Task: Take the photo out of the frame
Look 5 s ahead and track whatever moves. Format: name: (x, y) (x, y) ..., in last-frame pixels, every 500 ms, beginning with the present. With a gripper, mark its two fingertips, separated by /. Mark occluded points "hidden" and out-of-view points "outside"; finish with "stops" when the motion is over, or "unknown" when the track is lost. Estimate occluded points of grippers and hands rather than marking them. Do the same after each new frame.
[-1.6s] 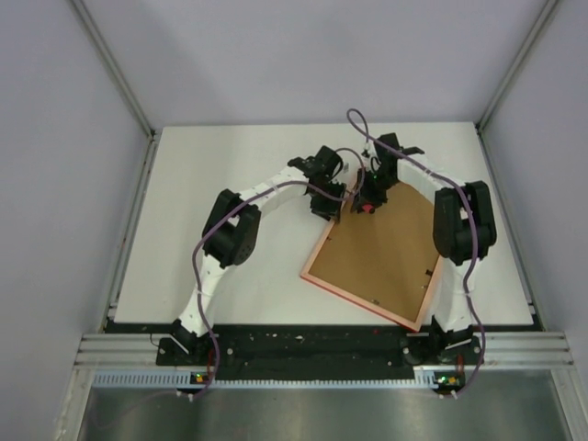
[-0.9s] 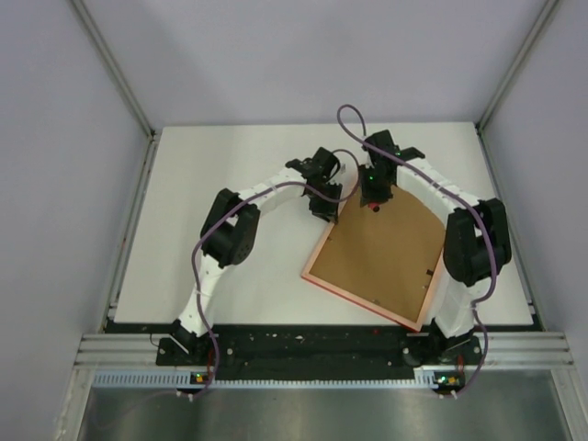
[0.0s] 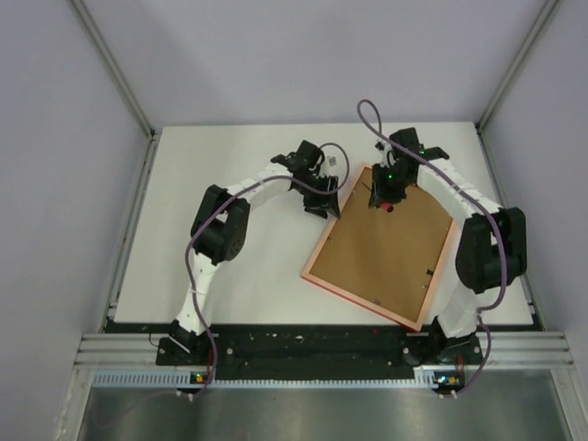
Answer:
red-handled screwdriver: (379, 198) (375, 202) (371, 205) (370, 202) (370, 200) (370, 199) (370, 201) (369, 202) (369, 201) (363, 186) (361, 183)
robot's left gripper: (327, 217)/(340, 216) (337, 179)/(346, 177) (349, 188)/(351, 185) (350, 188)/(350, 186) (349, 191)/(349, 190) (348, 192)/(349, 191) (350, 188)/(350, 186) (350, 186)/(350, 185) (349, 187)/(349, 187) (337, 173)/(337, 173) (336, 170)/(336, 170)
robot's right gripper: (370, 206)/(374, 206) (356, 209)/(359, 208) (351, 213)/(353, 211) (350, 211)/(352, 209) (352, 204)/(353, 203) (351, 204)/(353, 203) (351, 208)/(353, 207) (351, 208)/(352, 207) (351, 206)/(352, 204) (356, 206)/(370, 185) (357, 196)/(365, 183)

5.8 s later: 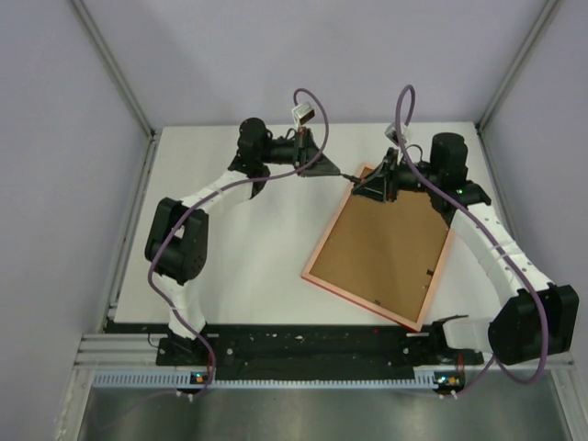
red-handled screwdriver: (362, 182) (366, 179) (375, 191) (375, 204) (371, 199) (371, 198) (371, 196) stops
robot's left gripper: (340, 171)/(340, 171) (326, 172)/(331, 164) (315, 200)/(334, 200) (313, 213)/(335, 215) (320, 218)/(340, 221) (324, 220)/(340, 223) (326, 219)/(337, 222) (331, 219)/(332, 219) stops
robot's right gripper: (351, 189)/(353, 186) (360, 185)/(363, 183) (376, 209)/(380, 207) (369, 209)/(374, 208) (366, 208)/(370, 207) (367, 205)/(371, 204) stops

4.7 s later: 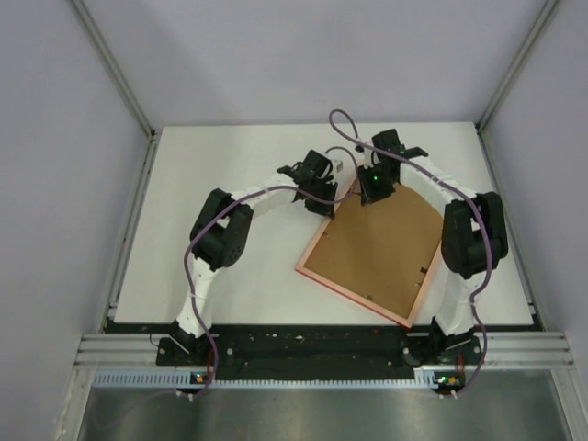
red-handled screwdriver: (369, 194) (368, 191) (364, 191) (356, 191) (356, 191) (361, 191) (370, 196) (368, 198) (364, 204) (361, 212) (357, 208)
robot's right gripper: (364, 203)/(368, 202) (365, 199)/(370, 198) (363, 203)/(368, 201) (366, 201)/(370, 198) (367, 200)/(371, 197) (369, 204)/(374, 201) (373, 214)/(378, 212) (377, 209)/(382, 208) (356, 217)/(361, 216) (360, 227)/(365, 226) (355, 222)/(359, 222)

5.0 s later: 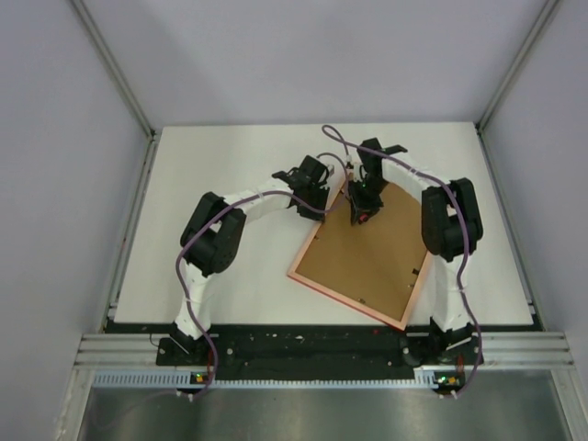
red-handled screwdriver: (356, 208) (352, 211) (351, 211) (361, 202) (363, 190) (369, 192) (376, 184) (384, 172) (402, 165) (436, 180) (454, 209)
robot's left gripper: (319, 221)/(323, 222) (320, 221)/(324, 222) (322, 221)/(325, 222) (320, 224)/(324, 225) (318, 225)/(322, 226) (310, 207)/(331, 212) (317, 211)/(332, 214) (316, 205)/(333, 209) (318, 193)/(334, 197) (322, 193)/(338, 197) (325, 197)/(337, 200)
robot's right gripper: (355, 222)/(359, 222) (347, 226)/(352, 226) (341, 224)/(346, 226) (368, 213)/(373, 215) (359, 200)/(364, 201) (365, 208)/(370, 207) (363, 203)/(368, 202) (364, 194)/(369, 194) (399, 171)/(405, 171) (439, 189)/(445, 189) (458, 220)/(464, 221)

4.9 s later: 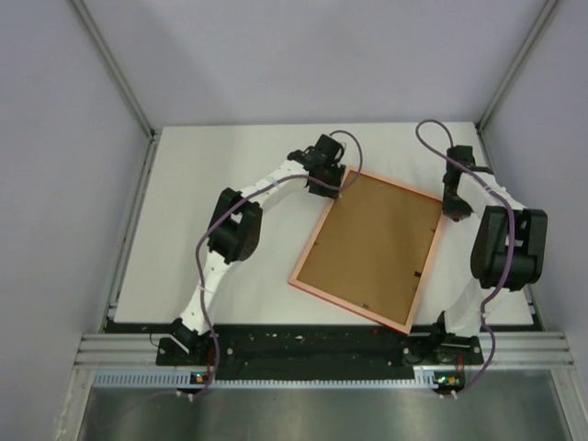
robot's left gripper: (325, 196)/(337, 199) (326, 196)/(336, 199) (326, 193)/(335, 195) (328, 188)/(336, 190) (329, 188)/(337, 191) (330, 193)/(339, 196) (329, 192)/(336, 195) (332, 191)/(337, 192) (332, 191)/(337, 193) (330, 188)/(346, 193) (336, 190)/(345, 193)

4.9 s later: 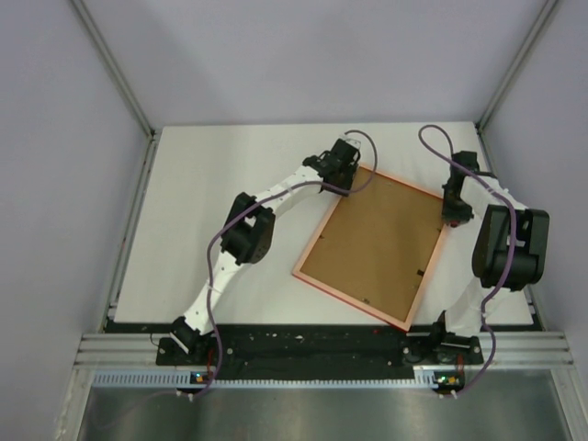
pink picture frame with brown backing: (379, 243) (379, 243) (379, 243) (379, 243) (379, 243) (379, 243) (379, 243) (378, 242) (372, 236) stops
red-handled screwdriver: (453, 214) (430, 204) (423, 201) (439, 210) (460, 212) hidden hidden hidden hidden hidden hidden
robot's left gripper: (336, 190)/(345, 193) (319, 190)/(342, 197) (302, 189)/(327, 197) (314, 200)/(336, 207) (316, 208)/(337, 215) (317, 210)/(335, 218) (317, 211)/(335, 219) (316, 209)/(331, 216) (312, 202)/(327, 207) stops
robot's right gripper: (450, 223)/(456, 224) (434, 203)/(440, 203) (417, 216)/(422, 215) (433, 234)/(439, 234) (462, 229)/(468, 227) (478, 225)/(481, 220) (486, 182)/(485, 176) (489, 190)/(487, 184) (490, 199)/(488, 193) (476, 201)/(474, 196) (472, 198)/(469, 193)

